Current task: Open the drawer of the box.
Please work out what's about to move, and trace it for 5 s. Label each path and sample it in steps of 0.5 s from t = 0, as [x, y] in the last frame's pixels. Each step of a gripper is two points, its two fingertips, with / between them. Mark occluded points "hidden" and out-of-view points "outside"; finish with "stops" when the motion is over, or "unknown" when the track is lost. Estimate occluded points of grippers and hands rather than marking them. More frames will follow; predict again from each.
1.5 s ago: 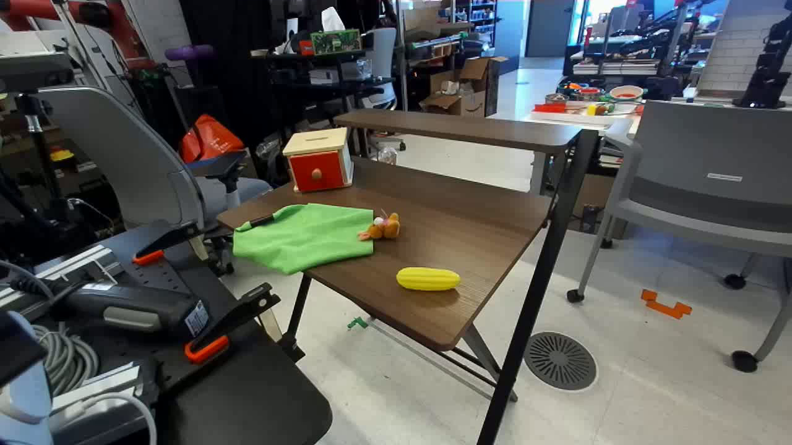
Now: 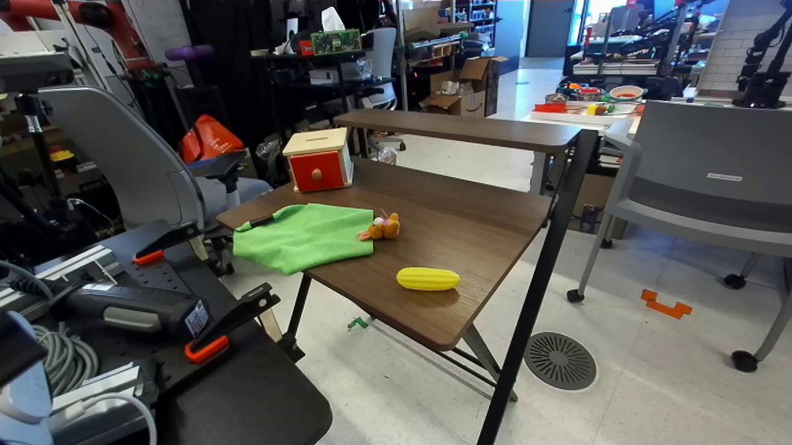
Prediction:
gripper: [236, 2]/[205, 12] [314, 73]/[271, 77] [339, 128]/[295, 134] [341, 148]/[298, 154] [329, 160]/[286, 165] [323, 183]/[283, 184] [332, 179]/[294, 180] [330, 174]/[294, 176] [329, 175]/[302, 177] [323, 177]/[313, 178] [324, 178]/[314, 179]

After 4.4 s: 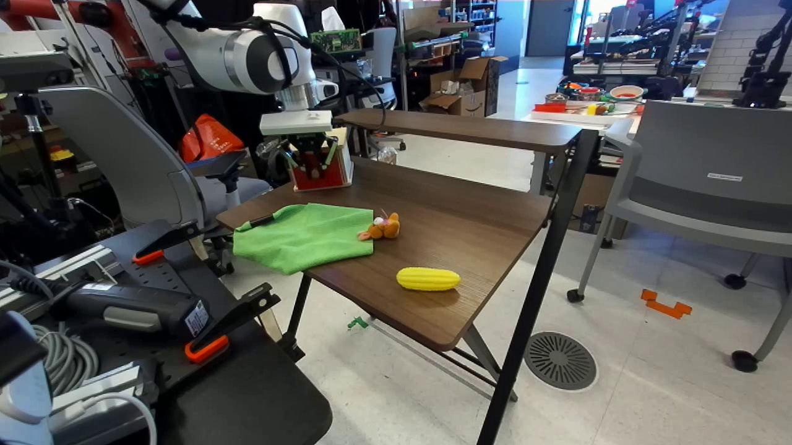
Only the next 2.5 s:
gripper: [323, 177]/[312, 178] [324, 177]/[314, 178] [324, 182]/[314, 182] [322, 187]/[312, 188] [331, 192]/[311, 192] [347, 189]/[308, 190]

